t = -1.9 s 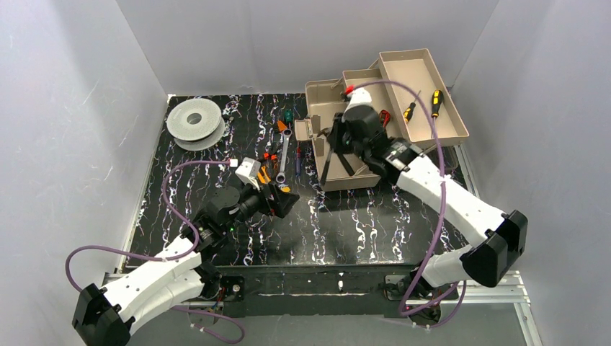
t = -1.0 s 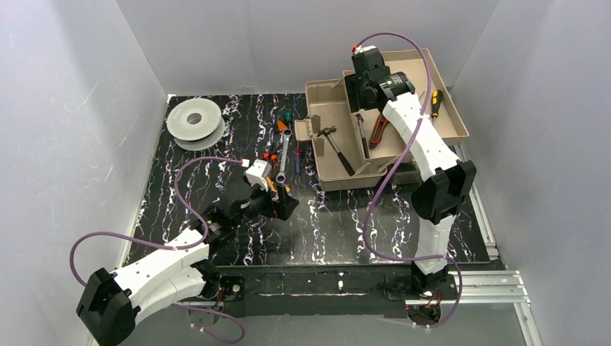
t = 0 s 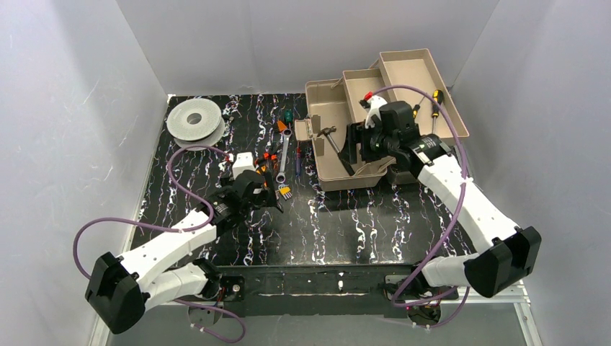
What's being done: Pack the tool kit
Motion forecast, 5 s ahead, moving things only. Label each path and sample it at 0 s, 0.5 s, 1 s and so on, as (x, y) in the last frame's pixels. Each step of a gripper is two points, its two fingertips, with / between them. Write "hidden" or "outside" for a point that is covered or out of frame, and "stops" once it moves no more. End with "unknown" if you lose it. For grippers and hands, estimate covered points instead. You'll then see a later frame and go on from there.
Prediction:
black-handled pliers: (271, 200) (271, 200) (271, 200) (271, 200) (266, 201) (248, 204) (261, 201) (276, 197) (301, 186) (311, 172) hidden
left gripper: (275, 188)/(272, 206) (260, 186)/(255, 203) (260, 191)/(252, 209) (261, 198)/(254, 215) (255, 199)/(250, 205) (253, 211)/(249, 217) (263, 208)/(260, 214) (272, 206)/(267, 214) (282, 205)/(267, 222) stops
right gripper: (346, 161)/(364, 161) (326, 187)/(344, 189) (322, 194)/(340, 196) (322, 196)/(340, 198) (321, 196)/(339, 198) (312, 199)/(327, 206) (299, 190)/(312, 207) (291, 184)/(302, 206) (297, 188)/(304, 192) (318, 173)/(323, 178) (336, 143)/(341, 147)

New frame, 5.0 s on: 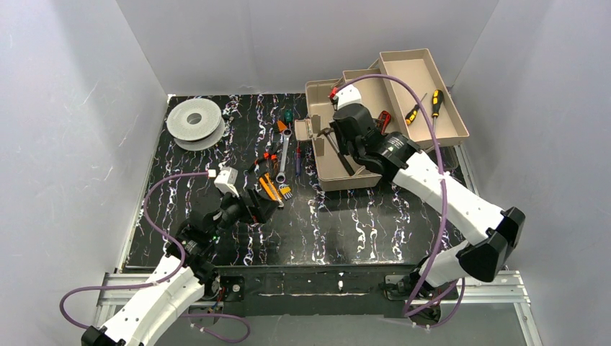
red and black pliers: (266, 159) (266, 159) (266, 159) (266, 159) (266, 159) (266, 159) (270, 155) (274, 164) (284, 170) (290, 169) (297, 165)
left gripper: (278, 205)/(263, 223) (273, 205)/(260, 223) (268, 204)/(254, 221) (267, 174)/(263, 191) (266, 158)/(261, 174) (268, 156)/(263, 168) (262, 159)/(258, 165) (263, 170)/(260, 176) (271, 184)/(268, 190) (276, 186)/(272, 192) (284, 188)/(275, 198)
right gripper: (336, 143)/(342, 147) (326, 139)/(333, 142) (321, 137)/(332, 138) (325, 144)/(341, 144) (319, 167)/(336, 166) (318, 173)/(335, 171) (320, 172)/(337, 170) (318, 173)/(335, 172) (310, 175)/(327, 177) (304, 169)/(318, 177) (305, 163)/(314, 172)

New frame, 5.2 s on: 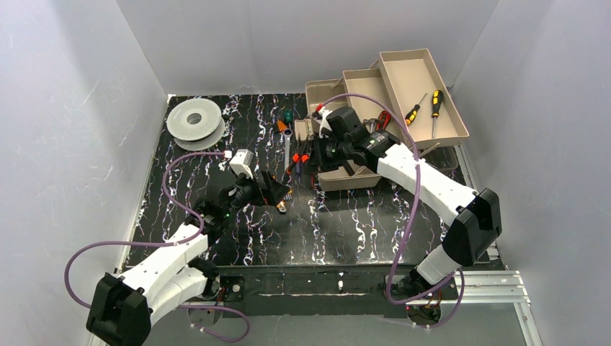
small steel hammer: (369, 138) (369, 138) (369, 138) (369, 138) hidden hidden (364, 145) (361, 149) stops
black-handled pliers: hidden (334, 149) (334, 149) (334, 149) hidden hidden hidden hidden (324, 161) stops
red and black pliers: (301, 162) (349, 130) (344, 154) (344, 154) hidden hidden hidden hidden hidden (334, 163) (334, 163)
orange utility knife: (276, 196) (276, 196) (276, 196) (276, 196) (274, 196) (270, 195) (267, 195) (266, 195) (264, 194) (260, 192) (267, 170)
black-handled claw hammer: (336, 150) (336, 150) (336, 150) (336, 150) hidden hidden hidden hidden (327, 162) stops
red utility knife: (380, 129) (380, 129) (380, 129) (380, 129) (379, 130) (378, 132) (375, 136) stops
short yellow and black screwdriver: (415, 109) (415, 109) (415, 109) (415, 109) (415, 110) (413, 112) (410, 117) (407, 120) stops
long yellow and black screwdriver: (435, 113) (435, 113) (435, 113) (435, 113) (435, 114) (433, 116) (430, 119) (427, 123) stops
left gripper: (290, 189)/(276, 205) (286, 188)/(272, 203) (280, 181)/(273, 197) (277, 182)/(268, 196) (276, 186)/(265, 196) (273, 188)/(263, 194) (271, 188)/(261, 191) (269, 185)/(261, 188) (268, 190)/(259, 193) (265, 190)/(256, 193) (271, 172)/(264, 178)
right gripper: (309, 162)/(315, 167) (342, 128)/(349, 129) (330, 136)/(342, 135) (324, 151)/(341, 149) (315, 171)/(332, 172) (305, 179)/(320, 185) (298, 186)/(312, 194) (298, 186)/(314, 192) (314, 188)/(330, 190) (324, 188)/(340, 190) (338, 191)/(354, 194)

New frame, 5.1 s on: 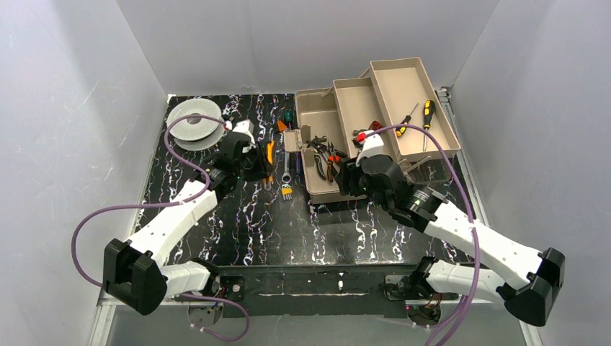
orange utility knife: (269, 164) (311, 137) (359, 121) stops
left gripper: (273, 167)/(267, 174) (316, 136)/(309, 143) (364, 112)/(358, 120) (339, 103)/(345, 125) (289, 162)/(289, 180) (293, 190)/(283, 199) (294, 194)/(284, 199) (292, 189)/(285, 194) (290, 182)/(284, 188) (290, 174)/(285, 181) (315, 151)/(310, 157)
right gripper: (342, 192)/(357, 195) (359, 184)/(369, 196) (375, 173)/(376, 198) (367, 175)/(371, 199) (359, 178)/(364, 199) (359, 178)/(365, 199) (359, 178)/(366, 199) (359, 178)/(366, 199) (358, 178)/(366, 199) (359, 177)/(366, 199) (369, 171)/(373, 195)

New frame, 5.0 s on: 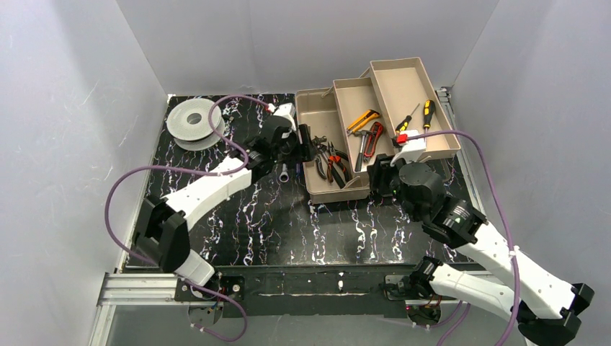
beige cantilever toolbox with translucent lid: (375, 131) (375, 131) (375, 131) (375, 131) (375, 131) (375, 131) (375, 131) (373, 131) (373, 131) (365, 135) (349, 144)
small steel hammer: (360, 150) (360, 150) (360, 150) hidden hidden (360, 150) (360, 150) (360, 150) (360, 150) (352, 153) (333, 162)
black-handled pliers: (324, 161) (324, 161) (324, 161) (324, 161) (324, 161) (324, 161) (324, 161) (324, 161) (323, 160) (316, 162) (297, 168)
red and black pliers: (334, 163) (334, 163) (334, 163) (334, 163) (334, 163) (334, 163) (334, 163) (334, 163) (334, 163) (326, 165) (309, 171)
orange utility knife: (362, 121) (362, 121) (362, 121) (362, 121) (362, 121) (362, 121) (362, 121) (362, 121) (362, 121) (355, 124) (338, 133)
hex key set in yellow holder: hidden (330, 151) (330, 146) (327, 144) (329, 143) (351, 126) (403, 98) (413, 113) (411, 113) (406, 116) (389, 126)
black-handled claw hammer: (327, 162) (327, 162) (327, 162) (327, 162) (327, 162) (327, 162) (327, 162) (327, 162) (327, 162) (321, 163) (303, 169)
red utility knife: (372, 140) (372, 140) (372, 140) hidden hidden hidden (372, 140) (372, 140) (372, 140) (365, 143) (347, 152)
short yellow and black screwdriver: (407, 120) (407, 120) (407, 120) (407, 120) (407, 120) (407, 120) (407, 121) (409, 122) (413, 126) (408, 132) (391, 143)
long yellow and black screwdriver: (427, 123) (427, 123) (427, 123) (427, 123) (427, 123) (427, 123) hidden (427, 123) (427, 125) (420, 130) (402, 141)
left gripper: (314, 151)/(309, 158) (336, 143)/(329, 150) (336, 136)/(328, 144) (334, 136)/(324, 144) (332, 137)/(320, 148) (327, 136)/(307, 155) (307, 142)/(290, 160) (303, 152)/(287, 165) (308, 157)/(302, 169) (299, 166)/(294, 171) (279, 174)/(274, 179)
right gripper: (369, 171)/(373, 195) (356, 171)/(366, 190) (333, 165)/(345, 185) (327, 152)/(340, 172) (330, 143)/(337, 150) (353, 128)/(355, 135) (402, 95)/(402, 107) (412, 90)/(427, 107) (412, 107)/(427, 128) (412, 132)/(427, 152) (420, 153)/(431, 171)

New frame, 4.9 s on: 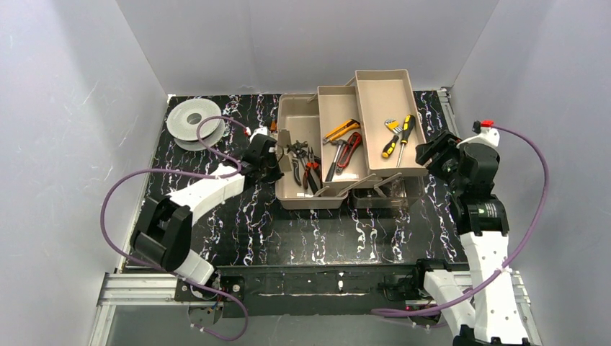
beige cantilever toolbox with translucent lid: (351, 142) (346, 146) (343, 148) (339, 151) (338, 151) (336, 150) (337, 148) (334, 146) (303, 146) (303, 144) (310, 142)
small steel hammer: (335, 160) (330, 164) (326, 166) (322, 169) (318, 169) (314, 169) (309, 168) (303, 169) hidden hidden hidden
black-handled pliers: (300, 166) (295, 169) (291, 172) (287, 175) (286, 175) (286, 175) (287, 173) (287, 173) hidden hidden hidden
red and black pliers: (311, 170) (306, 173) (303, 176) (299, 178) (298, 179) (296, 179) (296, 179) hidden hidden hidden hidden
orange utility knife: (341, 131) (336, 135) (332, 137) (328, 139) (325, 140) (321, 140) (316, 140) (310, 140) hidden hidden hidden
hex key set in yellow holder: (392, 125) (386, 128) (383, 130) (379, 132) (374, 133) (368, 134) (357, 132) (344, 130) hidden hidden hidden
black-handled claw hammer: (305, 168) (301, 171) (297, 174) (293, 177) (293, 178) (293, 178) (293, 179) (294, 178) hidden hidden hidden
red utility knife: (349, 151) (344, 154) (340, 156) (336, 158) (332, 160) (326, 162) (320, 164) hidden hidden hidden hidden
short yellow and black screwdriver: (393, 141) (388, 144) (384, 147) (380, 149) (374, 150) (365, 151) (354, 149) (341, 148) hidden (302, 158) (315, 156)
long yellow and black screwdriver: (404, 140) (399, 142) (395, 145) (392, 147) (386, 148) (379, 150) (368, 148) (353, 149) hidden (313, 160) (323, 156)
left gripper: (282, 171)/(276, 177) (277, 177)/(271, 183) (273, 181)/(267, 187) (270, 186)/(264, 192) (269, 186)/(263, 191) (268, 185)/(263, 190) (268, 184)/(263, 189) (269, 183)/(263, 189) (269, 183)/(264, 189) (269, 182)/(264, 188) (275, 176)/(270, 183)
right gripper: (417, 151)/(429, 169) (419, 154)/(429, 173) (418, 156)/(425, 176) (417, 158)/(421, 178) (414, 159)/(418, 176) (411, 162)/(415, 173) (407, 157)/(411, 165) (356, 115)/(362, 127) (280, 126)/(289, 139) (301, 115)/(307, 143) (362, 135)/(362, 162)

